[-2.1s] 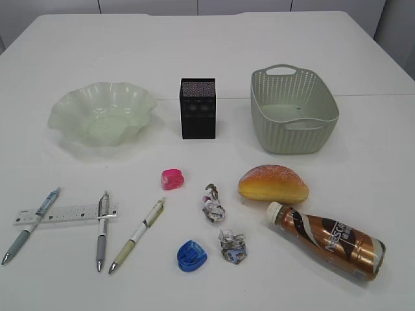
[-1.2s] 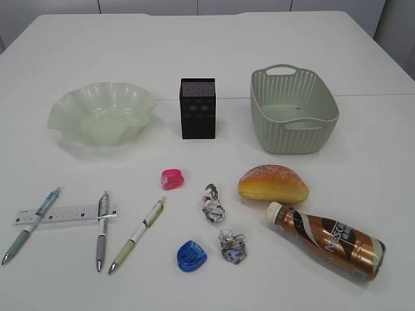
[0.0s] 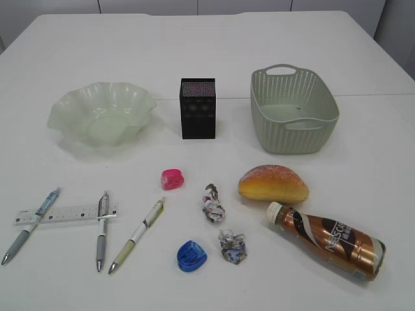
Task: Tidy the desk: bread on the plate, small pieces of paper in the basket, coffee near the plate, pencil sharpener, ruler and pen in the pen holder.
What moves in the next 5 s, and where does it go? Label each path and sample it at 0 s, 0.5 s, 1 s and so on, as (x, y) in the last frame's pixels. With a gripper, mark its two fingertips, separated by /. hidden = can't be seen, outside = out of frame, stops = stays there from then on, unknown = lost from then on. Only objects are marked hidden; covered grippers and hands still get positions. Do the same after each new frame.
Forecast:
bread roll: (273, 184) (273, 184) (273, 184) (273, 184) (273, 184) (273, 184) (273, 184) (273, 185) (273, 185) (270, 185) (264, 184)
robot's right gripper: outside outside outside (376, 61)/(398, 45) (325, 135)/(330, 113) (296, 167)/(297, 145) (290, 180)/(291, 158) (287, 188)/(287, 166) (286, 194)/(286, 172) (277, 194)/(278, 173) (275, 186)/(275, 179)

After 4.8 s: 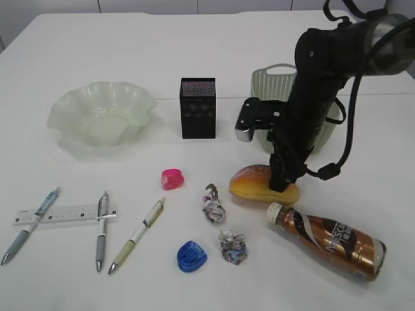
bread roll: (264, 185) (264, 183) (254, 167) (209, 135) (169, 46) (158, 3) hidden hidden hidden hidden hidden
robot's right gripper: (275, 190)/(276, 175) (275, 185)/(276, 180) (264, 168)/(267, 164) (220, 136)/(224, 135) (184, 52)/(189, 53) outside outside outside outside outside outside

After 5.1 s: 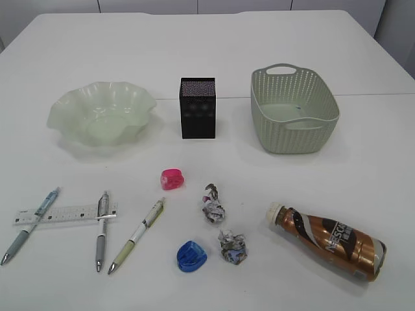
bread roll: hidden hidden hidden hidden hidden hidden (69, 9) (68, 28) (67, 56) (72, 79) (91, 86)
robot's left gripper: outside outside outside outside outside outside outside (6, 36)/(24, 35) (42, 58)/(57, 56) (74, 63)/(88, 62) (93, 73)/(106, 72)

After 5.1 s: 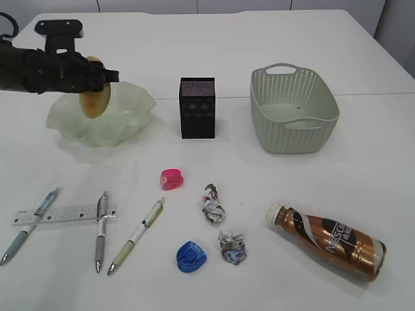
bread roll: (95, 87) (98, 97) (99, 99) (99, 100) (100, 104) (104, 109) (109, 106) stops
robot's left gripper: (94, 77)/(107, 77) (97, 87)/(111, 87) (98, 89)/(112, 89) (98, 89)/(112, 89) (94, 90)/(116, 90) (91, 81)/(118, 81) (82, 68)/(111, 69) (57, 47)/(90, 47) (46, 14)/(80, 11) outside outside
robot's right gripper: outside outside outside outside outside outside outside outside outside outside (302, 37)/(345, 34)

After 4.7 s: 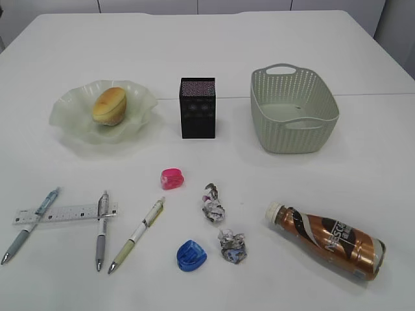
robot's right gripper: outside (298, 43)/(341, 39) (252, 107)/(290, 100) (222, 166)/(258, 161) (209, 179)/(244, 175) (197, 191)/(230, 187) (199, 204)/(230, 197) (199, 209)/(230, 203) (200, 212)/(232, 205) (201, 211)/(232, 204) (198, 209)/(229, 202)

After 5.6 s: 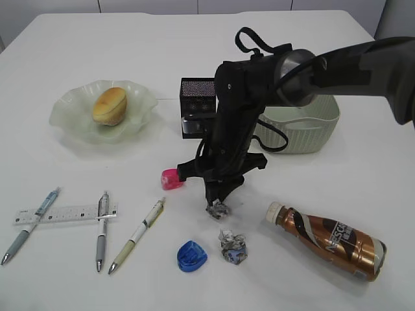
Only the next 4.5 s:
elongated crumpled paper: (217, 203) (225, 203) (204, 145) (247, 86) (277, 53) (286, 57) (295, 62) (291, 83) (279, 115) (277, 121)
robot's right gripper: (208, 203)/(216, 201) (221, 204)/(221, 204) (198, 141)/(199, 141) (230, 70)/(231, 70) (293, 43)/(293, 43) (296, 48)/(298, 48) (305, 46)/(308, 46) (290, 49)/(317, 45) (268, 44)/(292, 46) (298, 43)/(325, 41)

